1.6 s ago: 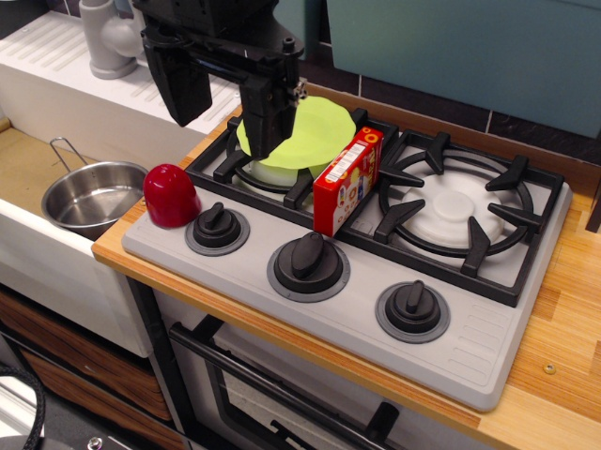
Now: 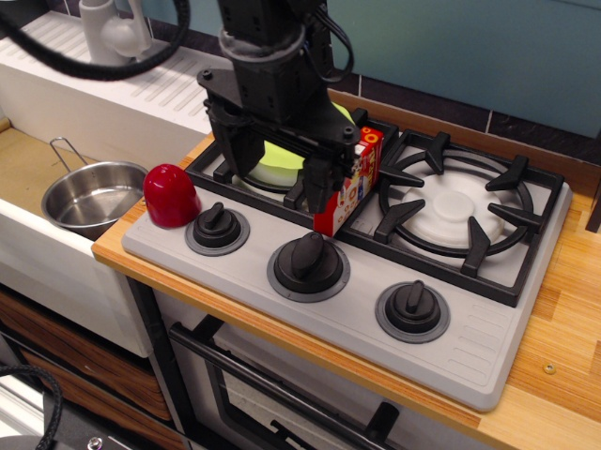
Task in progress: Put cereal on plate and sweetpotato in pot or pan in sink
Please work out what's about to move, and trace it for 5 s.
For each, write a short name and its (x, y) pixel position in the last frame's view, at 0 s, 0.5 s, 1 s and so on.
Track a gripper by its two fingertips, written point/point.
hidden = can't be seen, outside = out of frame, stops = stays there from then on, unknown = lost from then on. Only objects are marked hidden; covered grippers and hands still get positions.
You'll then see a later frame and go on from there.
red cereal box: (348, 182) (348, 182) (348, 182) (348, 182) (348, 182) (349, 182) (353, 183) (359, 167) (347, 117) (318, 87) (308, 93)
black robot gripper: (244, 175)/(318, 211) (264, 171)/(337, 206) (284, 166)/(355, 201) (301, 166)/(371, 200) (307, 186)/(374, 217) (310, 206)/(374, 237) (317, 217)/(348, 231) (316, 197)/(350, 212) (298, 143)/(333, 159) (271, 113)/(299, 127) (263, 119)/(290, 133)

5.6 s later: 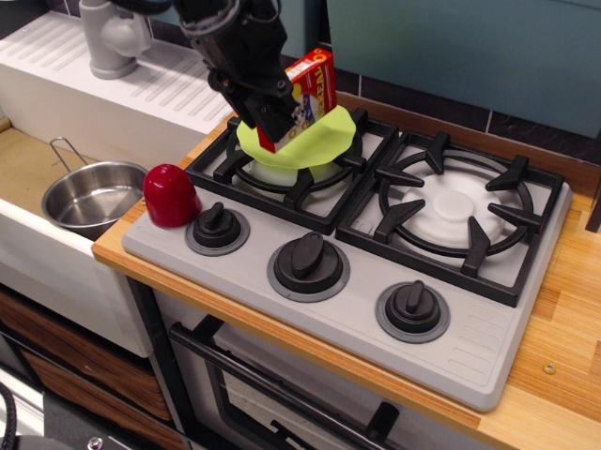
red cereal box: (296, 100) (295, 121) (292, 134) stops
black robot gripper: (254, 127)/(279, 141) (244, 136)/(281, 159) (227, 135)/(278, 167) (212, 118)/(264, 155) (182, 120)/(235, 158) (149, 121)/(204, 163) (128, 115)/(181, 157) (121, 135)/(178, 173) (131, 172)/(193, 203) (144, 187)/(199, 216) (155, 191)/(198, 210)

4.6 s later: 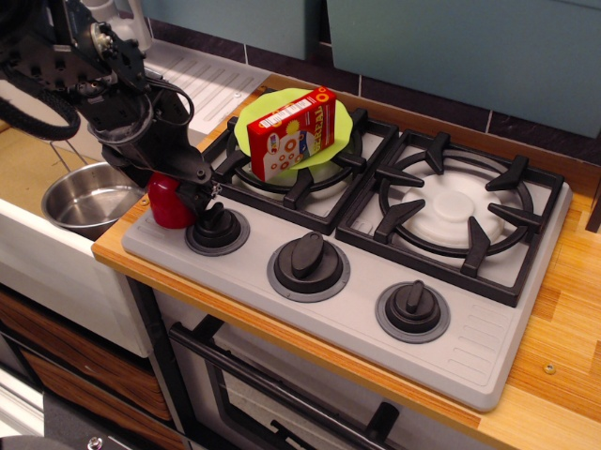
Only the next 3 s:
dark red toy sweet potato: (175, 198) (175, 193) (158, 191) (135, 175) (110, 160) (98, 166) (91, 176)
black robot gripper: (145, 188)/(199, 216) (152, 191)/(195, 209) (139, 187)/(178, 204) (123, 171)/(152, 186) (107, 155)/(124, 168) (98, 159)/(112, 175) (92, 170)/(103, 188)

